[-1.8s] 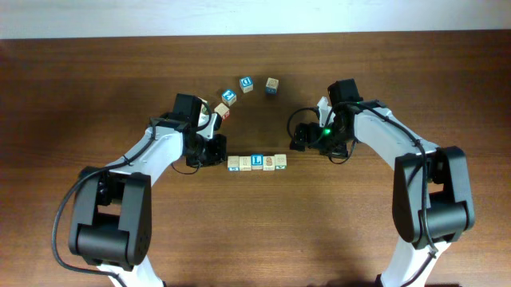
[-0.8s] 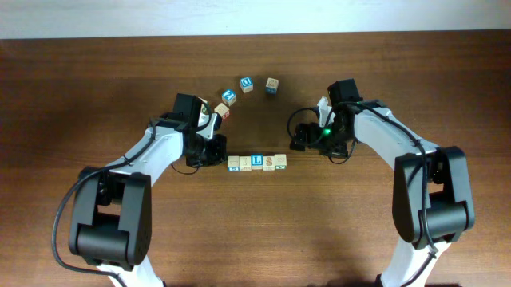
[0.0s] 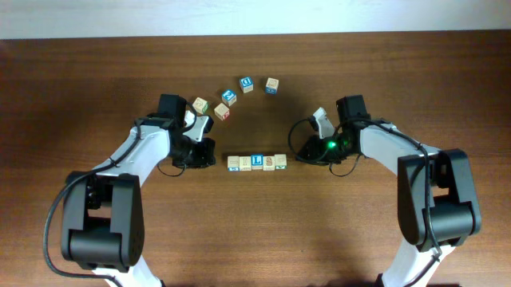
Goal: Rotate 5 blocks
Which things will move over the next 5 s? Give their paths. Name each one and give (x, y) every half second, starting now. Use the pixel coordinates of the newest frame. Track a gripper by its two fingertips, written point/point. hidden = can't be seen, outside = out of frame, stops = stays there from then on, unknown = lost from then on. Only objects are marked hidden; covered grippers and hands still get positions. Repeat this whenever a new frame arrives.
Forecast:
wooden block with blue side: (233, 163) (233, 163) (233, 163) (233, 163) (233, 163) (232, 163) (228, 162) (221, 162) (215, 162) (217, 163) (220, 163)
pale wooden block: (245, 163) (245, 163) (245, 163) (245, 163) (245, 163) (244, 163) (240, 162) (233, 162) (225, 159) stops
blue letter L block: (257, 162) (257, 162) (257, 162) (257, 162) (257, 162) (255, 161) (251, 161) (244, 160) (235, 156) (228, 154) (222, 155)
wooden block with red picture: (269, 163) (269, 163) (269, 163) (269, 163) (269, 163) (267, 163) (263, 162) (256, 161) (246, 154) (234, 151) (224, 151)
wooden block with green letter: (280, 162) (280, 162) (280, 162) (280, 162) (280, 162) (279, 161) (275, 161) (268, 159) (257, 151) (240, 145) (226, 145)
robot's left gripper: (212, 161)/(212, 161) (219, 163)/(219, 163) (223, 160)/(223, 160) (223, 160)/(223, 160) (224, 160)/(224, 160) (224, 160)/(224, 160) (219, 159)/(219, 159) (214, 159)/(214, 159) (208, 159)/(208, 159) stops
robot's right gripper: (297, 158)/(297, 158) (291, 158)/(291, 158) (288, 159)/(288, 160) (289, 161)/(289, 161) (288, 162)/(288, 162) (287, 162)/(287, 162) (281, 163)/(281, 163) (275, 163)/(275, 163) (264, 151)/(264, 151) (232, 146)/(232, 146) (223, 150)/(223, 150)

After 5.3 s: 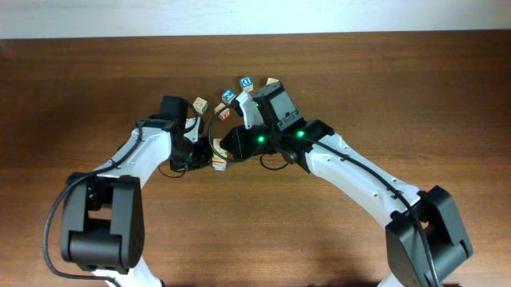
robot's left gripper: (206, 162)/(206, 162) (200, 162)/(200, 162) (200, 162)/(200, 162) (200, 162)/(200, 162) (188, 149)/(188, 149) (116, 129)/(161, 117) (112, 134)/(158, 121) stops
robot's right gripper: (222, 146)/(222, 146) (221, 143)/(221, 143) (219, 141)/(219, 141) (217, 138)/(217, 138) (220, 125)/(220, 125) (279, 105)/(316, 92) (332, 118)/(385, 100) (356, 104)/(415, 90) (371, 164)/(417, 160) (357, 176)/(398, 173) (357, 176)/(398, 173)

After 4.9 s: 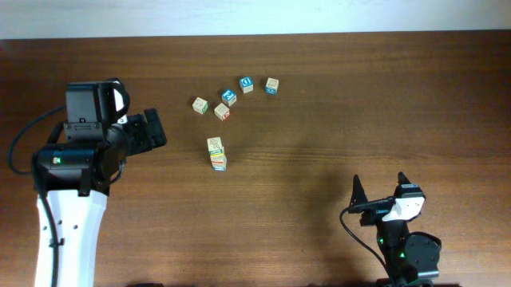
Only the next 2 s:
robot's left gripper: (112, 134)/(158, 121) (99, 131)/(147, 117) (109, 174)/(157, 169) (118, 182)/(164, 180) (118, 182)/(164, 180)

